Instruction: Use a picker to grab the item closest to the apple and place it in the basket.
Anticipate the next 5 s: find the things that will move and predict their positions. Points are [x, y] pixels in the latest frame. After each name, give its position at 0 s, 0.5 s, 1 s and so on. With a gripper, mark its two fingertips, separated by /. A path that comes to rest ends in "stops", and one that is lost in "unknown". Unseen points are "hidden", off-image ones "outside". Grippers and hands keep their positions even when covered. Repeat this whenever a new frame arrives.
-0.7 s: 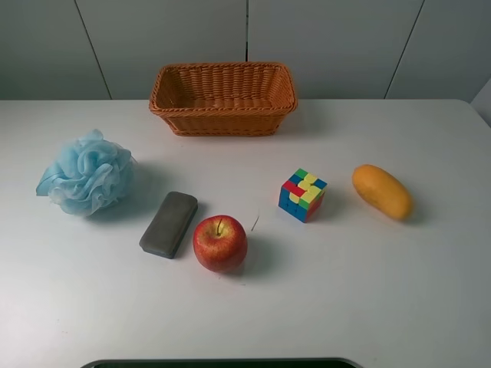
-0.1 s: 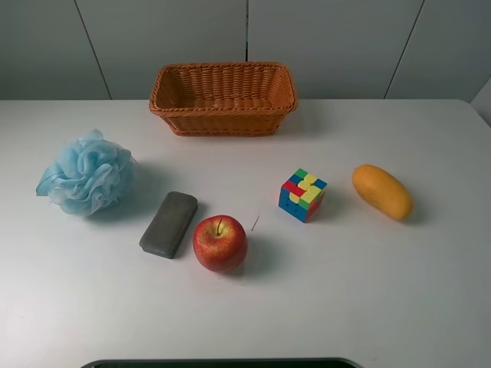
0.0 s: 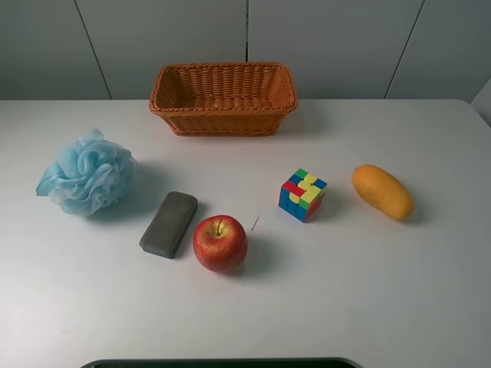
dark gray board eraser: [169, 225] [169, 225] [169, 225] [169, 225] [169, 225] [169, 223] [170, 217] [171, 210] [173, 163] [177, 102] [187, 63]
black robot gripper: outside outside [56, 128]/[113, 139] [106, 164]/[157, 173] [134, 203]/[182, 209] [149, 217]/[194, 223] [150, 213]/[192, 219] [151, 209]/[190, 215] [154, 159]/[191, 168] [157, 95]/[194, 106] [171, 59]/[202, 68]

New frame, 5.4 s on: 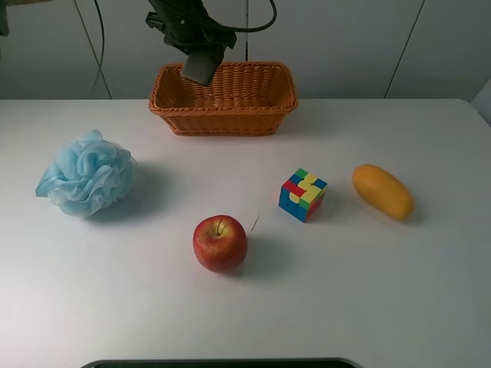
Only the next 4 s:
dark gray board eraser: [204, 61] [211, 75] [217, 100] [219, 105] stops
black robot gripper: [191, 57]/[219, 63] [195, 55]/[227, 62] [194, 51]/[230, 59] outside outside outside outside outside outside

